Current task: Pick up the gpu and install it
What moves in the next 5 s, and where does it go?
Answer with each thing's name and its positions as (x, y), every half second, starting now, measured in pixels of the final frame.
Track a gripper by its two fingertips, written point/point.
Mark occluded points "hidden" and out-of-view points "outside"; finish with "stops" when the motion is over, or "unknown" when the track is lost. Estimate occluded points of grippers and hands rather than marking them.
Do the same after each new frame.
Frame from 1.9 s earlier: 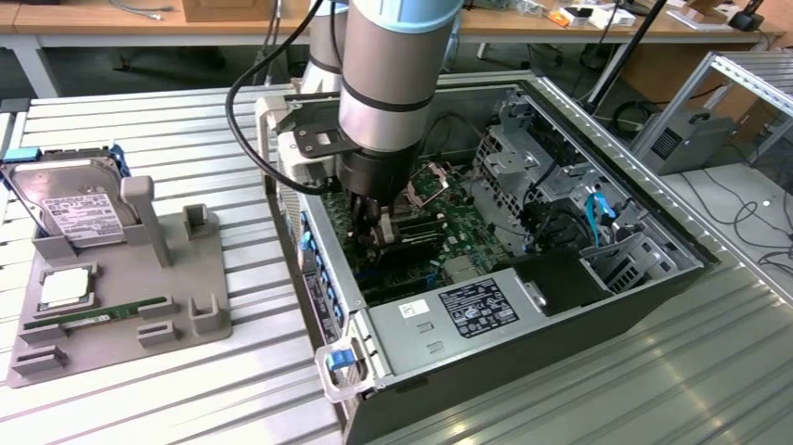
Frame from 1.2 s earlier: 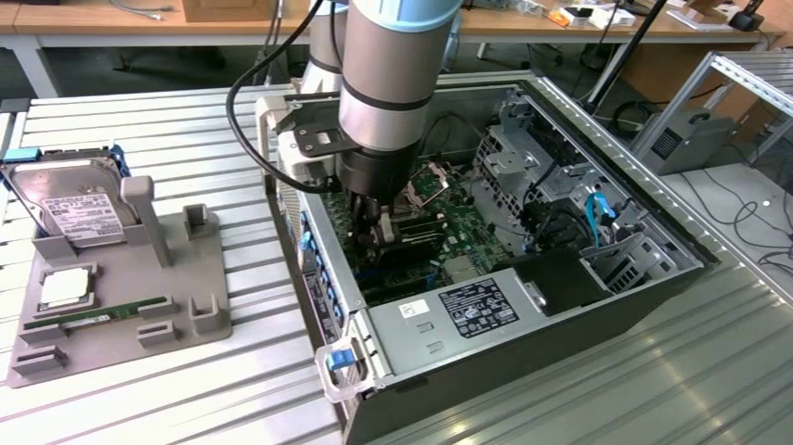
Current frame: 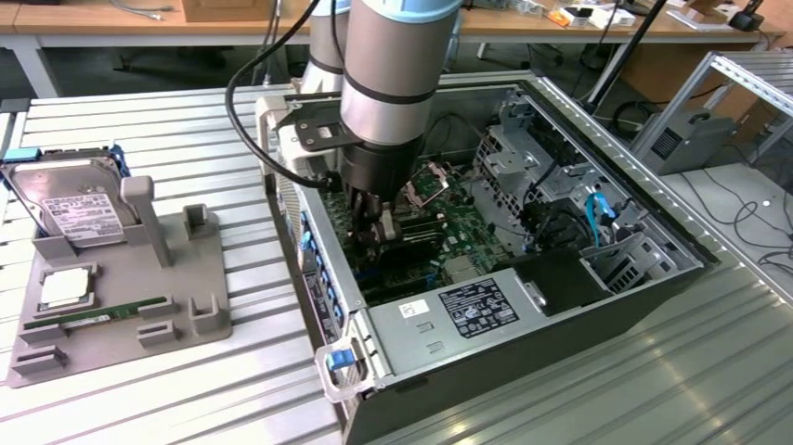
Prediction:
gripper: (360, 244)/(360, 244) (360, 244)/(360, 244) (361, 244)/(361, 244) (368, 242)/(368, 243) (368, 246)/(368, 246) (367, 248)/(367, 249) (369, 241)/(369, 241) (360, 237)/(360, 238) (350, 241)/(350, 242) (342, 244)/(342, 245) (344, 248)/(344, 249)

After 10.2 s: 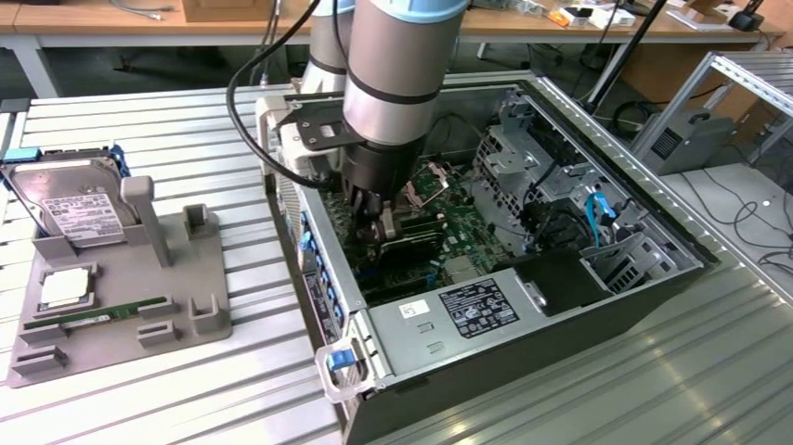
gripper: (362, 242)/(362, 242) (370, 241)/(370, 242) (371, 244)/(372, 244) (371, 246)/(371, 246) (371, 246)/(371, 247) (372, 241)/(372, 242) (371, 238)/(371, 238) (365, 235)/(365, 236) (352, 237)/(352, 238) (344, 239)/(344, 239) (340, 240)/(340, 240)

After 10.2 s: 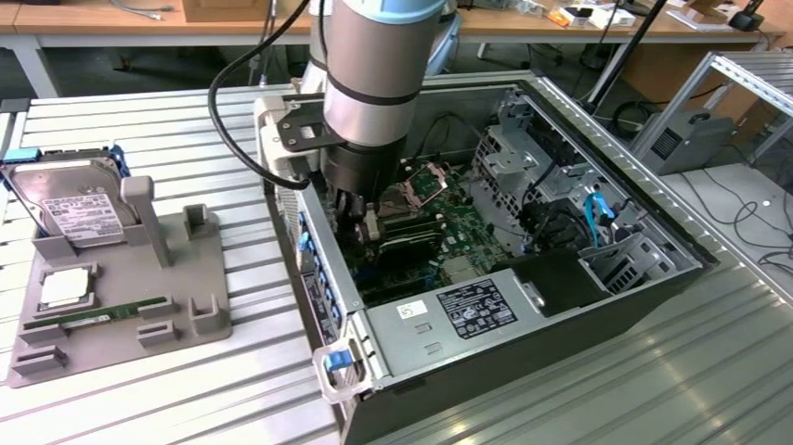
gripper: (345, 242)/(345, 242) (355, 238)/(355, 239) (355, 242)/(355, 242) (354, 244)/(355, 245) (356, 248)/(356, 248) (356, 248)/(356, 249) (356, 249)/(356, 250) (357, 244)/(357, 244) (380, 235)/(381, 236) (393, 230)/(393, 230) (403, 226)/(403, 226)

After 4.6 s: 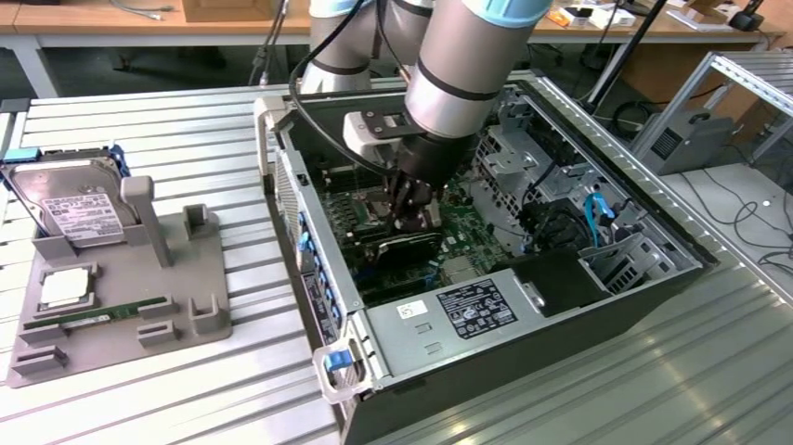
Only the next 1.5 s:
gripper: (395, 229)/(396, 229) (406, 224)/(406, 225) (412, 218)/(412, 218) (420, 207)/(420, 208)

